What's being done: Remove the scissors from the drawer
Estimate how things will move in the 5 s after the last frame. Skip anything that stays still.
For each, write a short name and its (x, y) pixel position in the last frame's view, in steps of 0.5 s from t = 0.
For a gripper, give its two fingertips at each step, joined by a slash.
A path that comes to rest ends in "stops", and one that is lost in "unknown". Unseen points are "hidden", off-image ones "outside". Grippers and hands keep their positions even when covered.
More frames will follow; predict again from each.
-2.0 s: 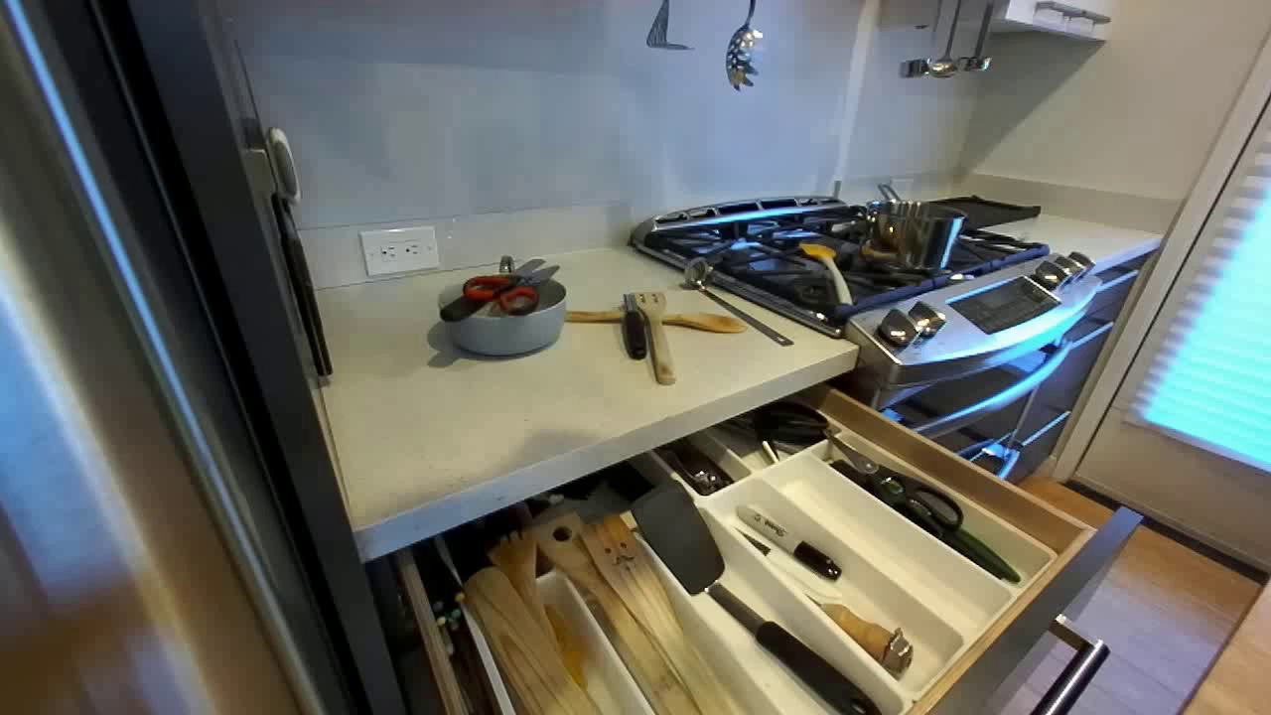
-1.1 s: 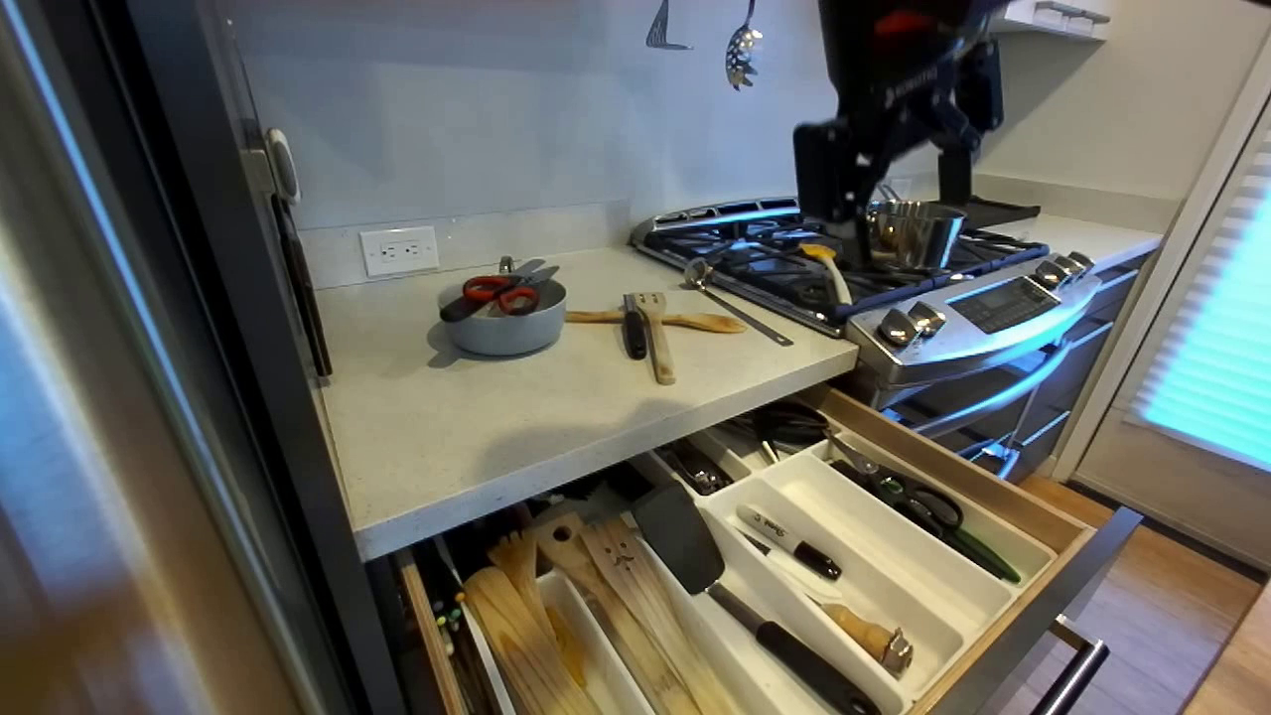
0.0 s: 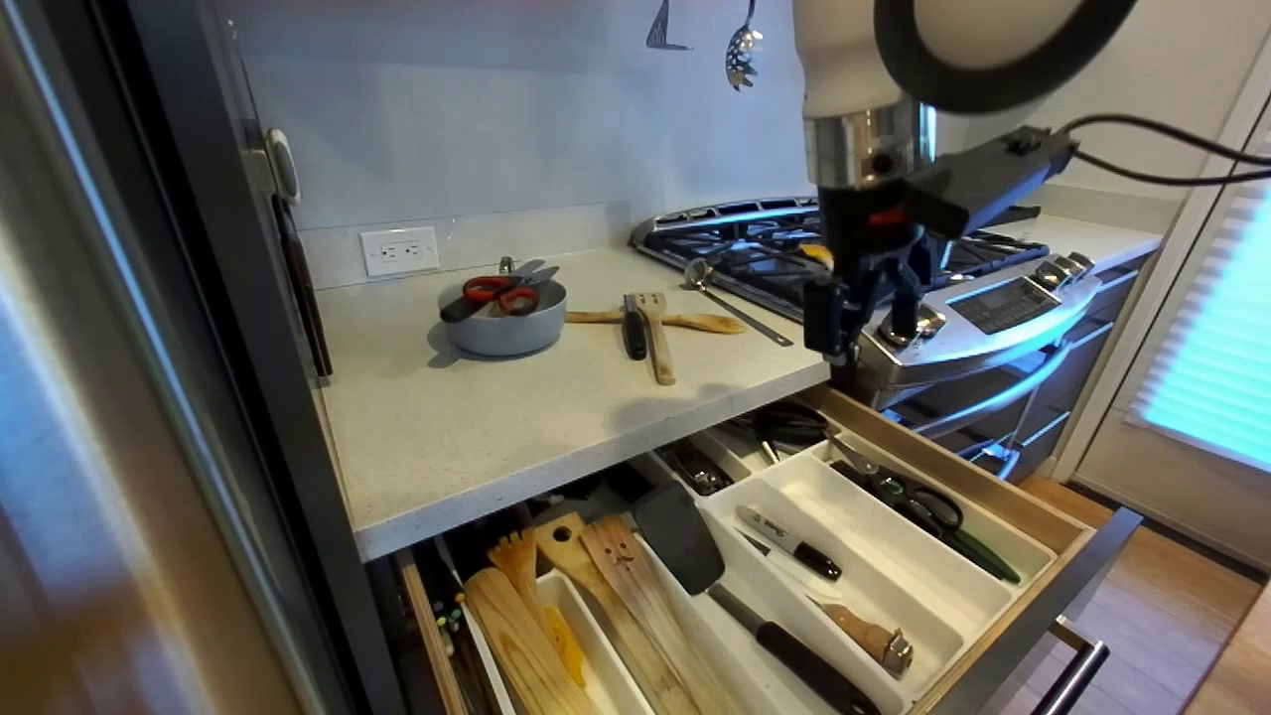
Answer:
gripper: (900, 335)/(846, 380) (893, 455)/(863, 503) (909, 454)/(870, 500) (926, 453)/(890, 496) (931, 455)/(891, 496) (922, 484)/(899, 510) (925, 499)/(896, 531) (917, 500)/(888, 525) (941, 469)/(909, 493) (936, 465)/(910, 486) (926, 476)/(899, 499)

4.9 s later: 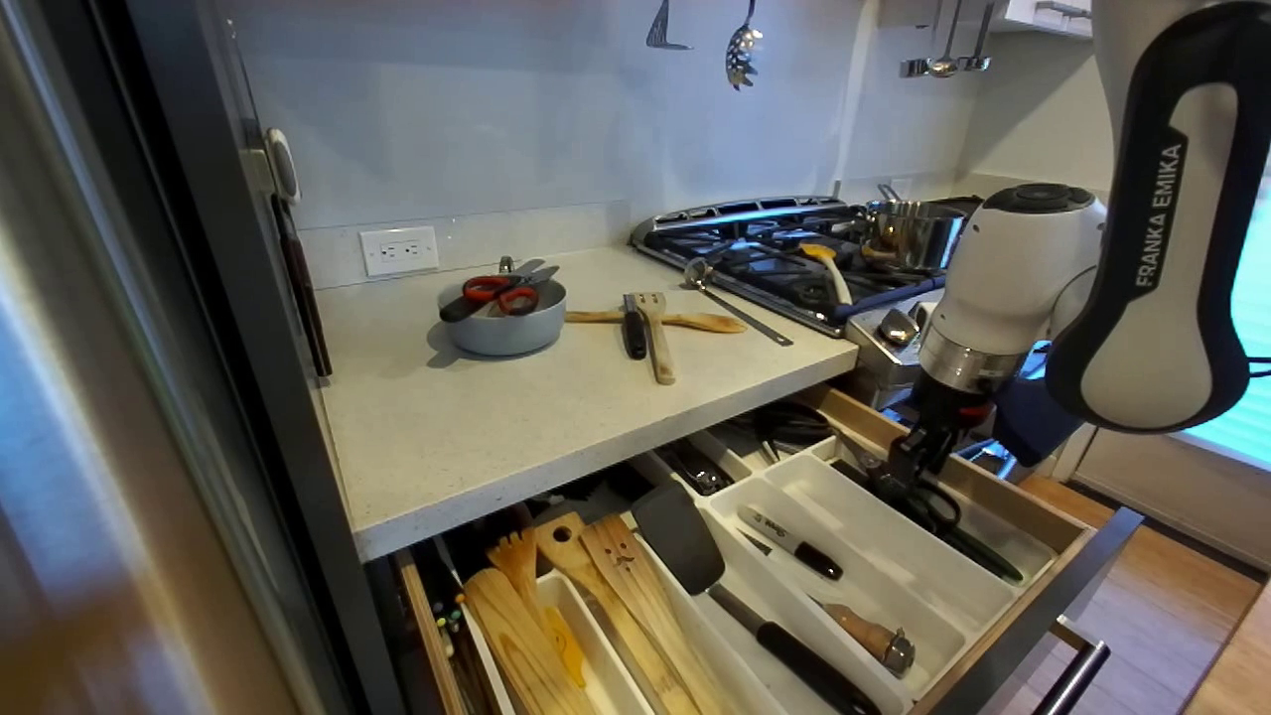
black-handled scissors: (906, 491) (906, 491) (905, 491) (904, 492) (904, 491) (915, 466) (906, 431) (919, 360) (890, 271) (773, 253) (715, 301)
gripper: (926, 472)/(899, 495) (933, 493)/(910, 514) (931, 494)/(907, 516) (928, 502)/(908, 521) (925, 506)/(911, 520) (945, 476)/(930, 489) (935, 428)/(926, 444) (943, 370)/(937, 386) (932, 268)/(921, 277) (794, 250)/(778, 256) (744, 330)/(725, 335)

